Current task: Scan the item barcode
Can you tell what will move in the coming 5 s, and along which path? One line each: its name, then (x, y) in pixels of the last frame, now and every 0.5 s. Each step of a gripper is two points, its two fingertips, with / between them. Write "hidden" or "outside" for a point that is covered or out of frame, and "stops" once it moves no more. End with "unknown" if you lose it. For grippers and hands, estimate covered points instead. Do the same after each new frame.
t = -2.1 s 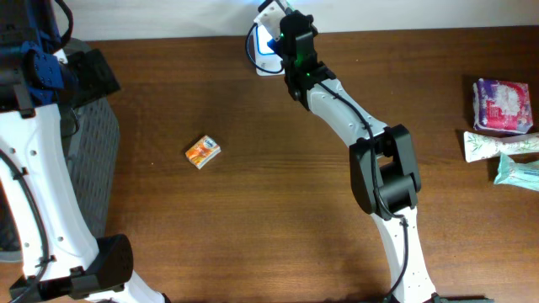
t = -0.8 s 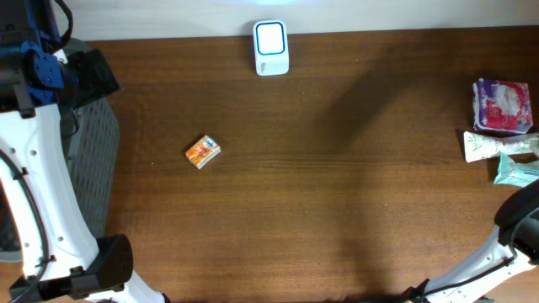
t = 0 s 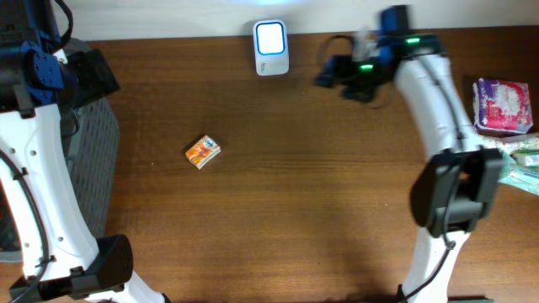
small orange tissue pack: (203, 151) (203, 151) (234, 129) (280, 94) (282, 91) (282, 84) hidden hidden hidden hidden hidden
robot's right gripper: (309, 82)/(335, 93) (204, 136)/(223, 150) (204, 157)/(204, 157) (263, 106)/(263, 106) (301, 85)/(301, 85) (286, 75)/(286, 75) (297, 88)/(297, 88) (299, 21)/(299, 21) (278, 30)/(278, 30) (301, 34)/(301, 34) (509, 107)/(509, 107)

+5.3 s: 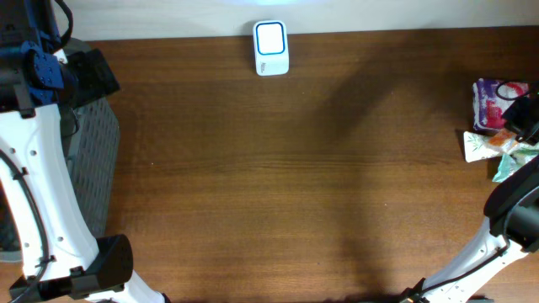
robot's left gripper: (53, 106)/(105, 81) (52, 106)/(105, 81) (53, 106)/(105, 81) (52, 106)/(105, 81) (53, 106)/(105, 81) (53, 106)/(105, 81) (53, 106)/(105, 81) (53, 106)/(105, 81) (53, 106)/(105, 81) (36, 151)/(101, 130) (128, 201)/(178, 205)
robot's right gripper: (514, 128)/(524, 135) (490, 102)/(533, 132) (419, 194)/(464, 219) (414, 176)/(460, 191) (399, 212)/(451, 210) (375, 185)/(420, 175) (377, 182)/(421, 177) stops

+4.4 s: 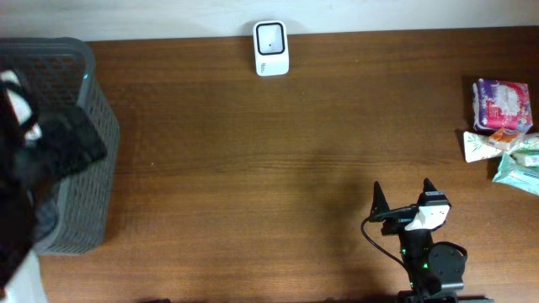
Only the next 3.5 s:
robot's left gripper: (25, 149)/(89, 122) (123, 193)/(174, 196) (130, 184)/(180, 188) (136, 188)/(183, 191) (140, 189)/(187, 194) stops

